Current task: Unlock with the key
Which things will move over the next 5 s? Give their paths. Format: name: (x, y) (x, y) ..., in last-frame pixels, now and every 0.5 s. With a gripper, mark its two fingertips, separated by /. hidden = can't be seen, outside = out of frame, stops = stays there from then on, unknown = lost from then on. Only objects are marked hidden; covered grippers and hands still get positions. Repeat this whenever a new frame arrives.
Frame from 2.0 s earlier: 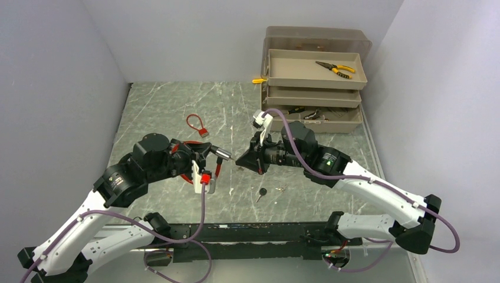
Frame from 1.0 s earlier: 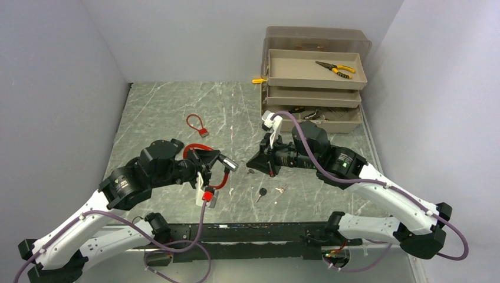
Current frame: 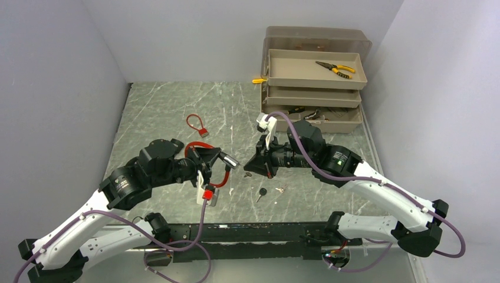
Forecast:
robot's right gripper: (244, 167)/(245, 167) (246, 168)/(246, 167) (245, 168)/(245, 168) (244, 168)/(244, 168) (245, 166)/(245, 166) (245, 164)/(245, 164) (245, 164)/(245, 164) (244, 162)/(244, 162) (240, 166)/(240, 166) (238, 169)/(245, 156) (236, 168)/(243, 153)

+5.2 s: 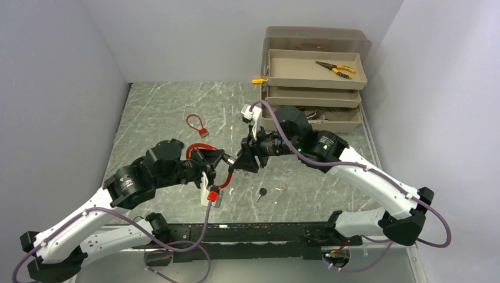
red cable lock with silver cylinder: (212, 163) (211, 164) (212, 165) (214, 170) (215, 175) (214, 173) (213, 172) (211, 172) (211, 169) (212, 166) (211, 162)
cable lock keys on a ring: (240, 168) (242, 171) (244, 170) (246, 173) (248, 179) (245, 175) (243, 171) (243, 167) (246, 161) (247, 156) (246, 151)
robot's left gripper: (223, 154)/(223, 155) (224, 156)/(224, 156) (224, 152)/(223, 159) (213, 136)/(215, 157) (221, 157)/(216, 178) (222, 151)/(220, 168) (223, 167)/(223, 168) (222, 163)/(222, 165) (221, 159)/(221, 161) (221, 155)/(221, 157) (220, 152)/(221, 154)
robot's right gripper: (233, 165)/(237, 155) (232, 168)/(238, 155) (233, 164)/(234, 160) (234, 169)/(236, 164) (234, 172)/(236, 167) (231, 171)/(233, 165) (231, 172)/(233, 167) (238, 161)/(241, 153) (260, 141)/(260, 141) (250, 143)/(250, 143) (243, 138)/(243, 138)

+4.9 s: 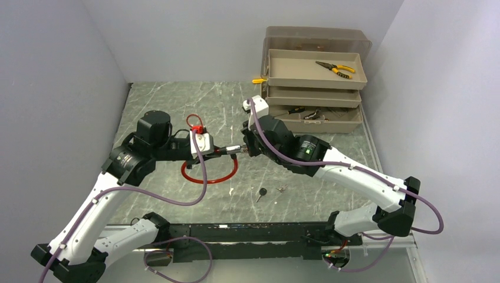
red cable lock with silver cylinder: (212, 163) (210, 164) (209, 166) (209, 165) (209, 165) (208, 165) (208, 166) (206, 162) (203, 155) (200, 147) (202, 143)
robot's left gripper: (221, 152)/(221, 154) (216, 154)/(216, 156) (219, 155)/(219, 157) (219, 154)/(219, 157) (219, 155)/(219, 157) (219, 155)/(219, 157) (219, 155)/(219, 157) (216, 151)/(216, 154) (215, 151)/(215, 153) (216, 143)/(216, 145) (220, 134)/(220, 136)
robot's right gripper: (244, 139)/(244, 139) (239, 140)/(239, 140) (259, 126)/(266, 123) (253, 145)/(257, 139) (247, 148)/(249, 142) (245, 148)/(246, 145) (244, 152)/(244, 151) (240, 150)/(240, 150) (239, 148)/(239, 148) (238, 144)/(238, 144) (243, 131)/(245, 133)

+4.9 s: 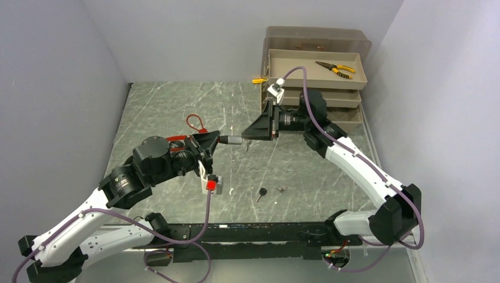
red cable lock with silver cylinder: (201, 143) (212, 140) (211, 136) (210, 143) (208, 158) (209, 161) (213, 158) (218, 164) (220, 168) (220, 171) (220, 173)
cable lock keys on a ring: (247, 143) (254, 126) (250, 106) (242, 107) (231, 123) (236, 127) (248, 128) (248, 135) (247, 134) (247, 131) (248, 130)
black-headed key: (262, 194) (262, 194) (262, 194) (262, 194) (262, 194) (262, 194) (262, 194) (262, 194) (262, 199) (263, 209) (264, 213)
robot's left gripper: (220, 135)/(220, 137) (222, 118)/(223, 120) (224, 108)/(225, 110) (230, 100)/(232, 102) (212, 134)/(213, 135) (215, 146)/(216, 147) (229, 133)/(229, 134) (231, 137)/(232, 139) (224, 136)/(228, 142) (216, 123)/(223, 134) (198, 117)/(206, 127)
robot's right gripper: (242, 133)/(244, 136) (261, 121)/(269, 122) (267, 124)/(278, 123) (270, 127)/(283, 126) (270, 133)/(284, 134) (270, 138)/(284, 138) (270, 140)/(284, 141) (268, 140)/(281, 141) (267, 141)/(282, 141) (265, 152)/(281, 152) (253, 199)/(269, 191)

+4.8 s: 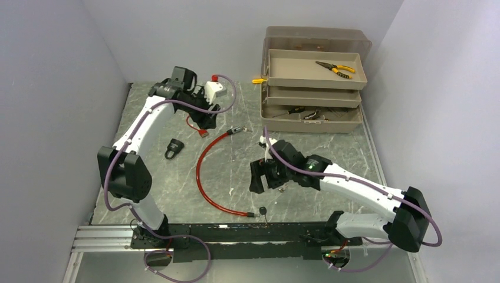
black-headed key: (264, 213) (264, 213) (264, 213) (261, 210) (252, 199) hidden hidden hidden (253, 178) stops
robot's left gripper: (207, 116)/(215, 127) (187, 123)/(196, 133) (183, 125)/(194, 134) (183, 126)/(194, 135) (182, 127)/(192, 137) (180, 126)/(191, 137) (180, 126)/(190, 136) (178, 125)/(189, 136) (179, 127)/(190, 138) (177, 128)/(191, 143) (177, 129)/(191, 144)
robot's right gripper: (251, 188)/(267, 181) (257, 210)/(267, 204) (261, 214)/(270, 209) (261, 205)/(262, 205) (262, 183)/(267, 181) (251, 200)/(262, 194) (250, 199)/(255, 196) (252, 182)/(255, 180) (259, 174)/(271, 171) (279, 185)/(289, 186) (280, 184)/(283, 184)

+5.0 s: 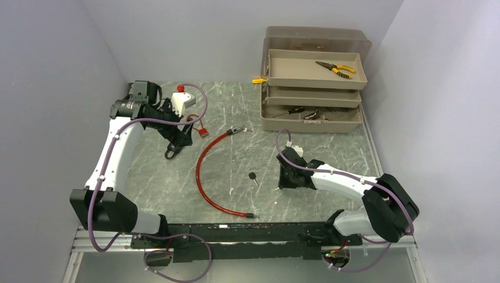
small silver keys: (280, 188) (277, 178) (249, 162) (230, 156) (222, 159) (224, 156) (223, 152) (220, 154) (219, 156) (218, 160) hidden
robot's left gripper: (177, 129)/(191, 144) (174, 117)/(190, 131) (191, 119)/(199, 141) (212, 142)/(212, 168) (221, 150)/(218, 178) (213, 153)/(216, 182) (222, 153)/(222, 168) (222, 156)/(220, 169) (220, 156)/(220, 156) (215, 166)/(215, 166) (201, 171)/(201, 171)
robot's right gripper: (280, 184)/(283, 184) (278, 175)/(279, 175) (255, 152)/(256, 152) (229, 152)/(229, 152) (222, 154)/(222, 154) (228, 146)/(228, 146) (224, 147)/(225, 147) (219, 148)/(219, 148) (217, 152)/(220, 148) (255, 146)/(267, 138) (268, 132)/(282, 128)

